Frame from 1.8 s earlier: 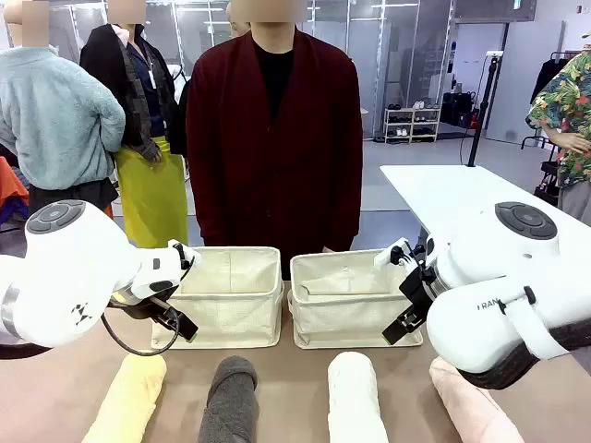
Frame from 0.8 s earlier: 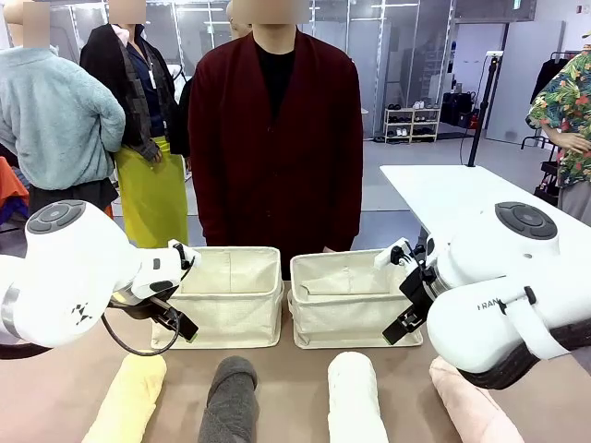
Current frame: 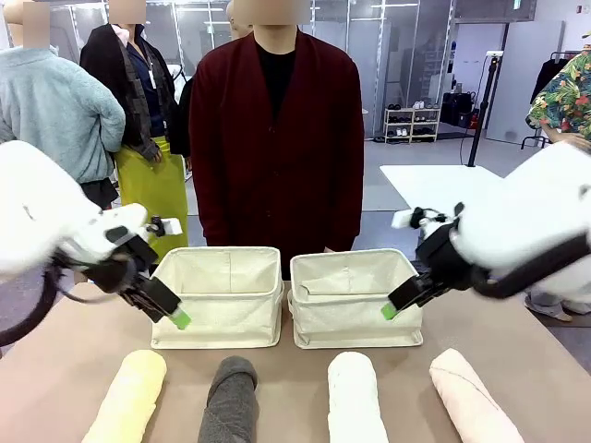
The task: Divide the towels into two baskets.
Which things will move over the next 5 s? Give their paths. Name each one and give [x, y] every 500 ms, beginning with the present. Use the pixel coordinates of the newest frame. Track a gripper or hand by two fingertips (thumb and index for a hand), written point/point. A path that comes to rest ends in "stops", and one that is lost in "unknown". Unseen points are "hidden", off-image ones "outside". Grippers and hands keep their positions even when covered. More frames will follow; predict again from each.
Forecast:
hand on the left: outside outside outside outside [237, 246]/[227, 254] [231, 239]/[221, 252] [226, 232]/[215, 250] [219, 228]/[207, 247] [211, 225]/[199, 245] [213, 227]/[202, 248] [215, 230]/[206, 250]
hand on the right: [323, 269]/[331, 281] [322, 269]/[330, 281] [321, 269]/[329, 281] [332, 268]/[339, 280] [343, 268]/[350, 280] outside outside outside outside outside outside
robot's left gripper: [186, 325]/[163, 316] [90, 271]/[100, 292] outside outside outside outside outside outside [51, 311]/[36, 329] [96, 324]/[68, 333] [112, 344]/[76, 351]
robot's right gripper: [416, 304]/[386, 313] [480, 279]/[470, 256] outside outside stops

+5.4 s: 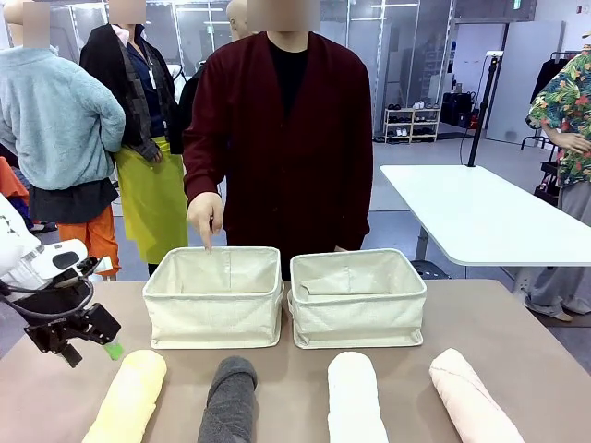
rolled yellow towel: [127, 402] [127, 402] [125, 403] [122, 403] [124, 403] [127, 403] [125, 401] [112, 393] [96, 368] [100, 333] [124, 305]
robot's left gripper: [117, 358]/[79, 363] [143, 376]/[105, 381] [154, 389]/[114, 392] [151, 406]/[118, 405] [144, 408]/[131, 408] [148, 407]/[133, 407] [147, 411]/[132, 411] [133, 396]/[121, 391] [124, 376]/[118, 363] [125, 333]/[126, 319] [128, 332]/[130, 318]

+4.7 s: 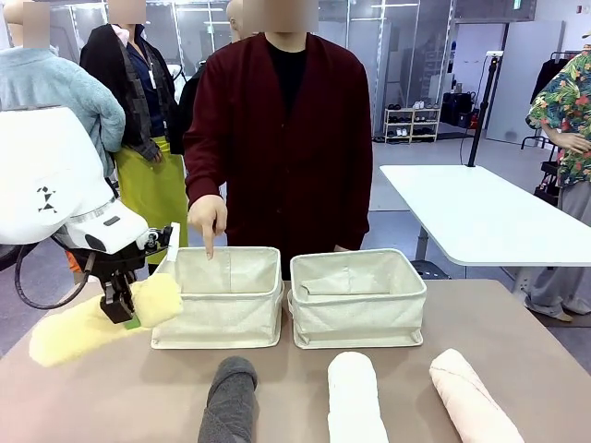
rolled yellow towel: [105, 319] [136, 296] [167, 272] [194, 256] [207, 272] [219, 288] [227, 298] stops
robot's left gripper: [133, 327]/[136, 312] [132, 324]/[135, 310] [171, 266]/[179, 253] [215, 264]/[221, 253] [226, 274]/[235, 255] [223, 279]/[234, 257] [222, 278]/[233, 254] [223, 279]/[235, 256] [221, 277]/[233, 253] [184, 259]/[199, 241] [76, 262]/[101, 251]

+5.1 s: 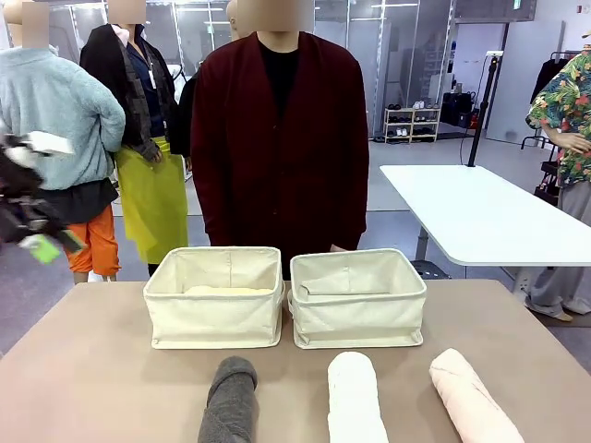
hand on the left: outside outside outside outside [251, 261]/[240, 274] [247, 262]/[237, 275] [240, 263]/[230, 276] [231, 264]/[221, 277] [223, 265]/[214, 278] stops
hand on the right: [330, 266]/[337, 278] [333, 264]/[341, 276] [342, 252]/[350, 266] [350, 240]/[359, 257] [356, 230]/[366, 249] [352, 230]/[363, 251] [345, 231]/[359, 253] [343, 230]/[358, 253] [339, 231]/[354, 253] stops
robot's left gripper: [45, 261]/[72, 252] outside outside outside stops
robot's right gripper: outside outside outside outside outside outside [554, 329]/[518, 311] [515, 344]/[472, 328] [503, 364]/[458, 354] [489, 382]/[444, 374] [468, 397]/[441, 394]

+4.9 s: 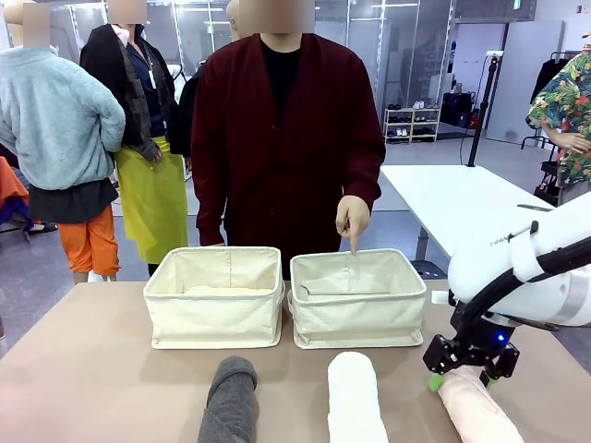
rolled pale pink towel: [475, 401] [476, 403] [477, 401] [477, 396] [482, 411] [478, 400] [445, 333] [407, 267] [389, 256] [371, 244] [363, 252]
robot's right gripper: [477, 393]/[437, 388] [470, 396]/[441, 395] [461, 384]/[444, 384] [437, 383]/[425, 394] [431, 412]/[431, 432] [432, 413]/[432, 433] [404, 322]/[407, 340] [363, 261]/[368, 274] [343, 246]/[346, 257] [342, 247]/[346, 258] [337, 254]/[340, 263]

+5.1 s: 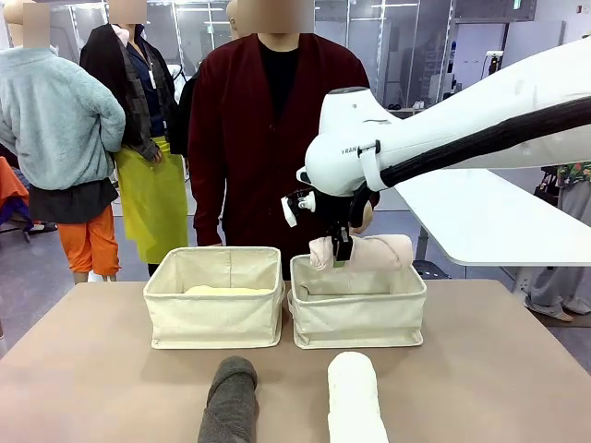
rolled pale pink towel: [361, 254] [359, 271] [348, 292] [343, 301] stops
hand on the right: [345, 228]/[354, 246] [342, 255]/[349, 268] outside outside outside outside [328, 267]/[335, 279] [327, 266]/[334, 278] [328, 266]/[335, 278] [332, 265]/[340, 277] [352, 242]/[356, 244]
robot's right gripper: [336, 256]/[339, 266] [333, 263]/[338, 280] [334, 266]/[337, 285] [333, 263]/[337, 282] [333, 264]/[337, 283] [333, 263]/[337, 282] [358, 248]/[359, 265] [432, 250]/[425, 260] [528, 249]/[533, 236] [571, 293]/[582, 268] [568, 299]/[578, 273]

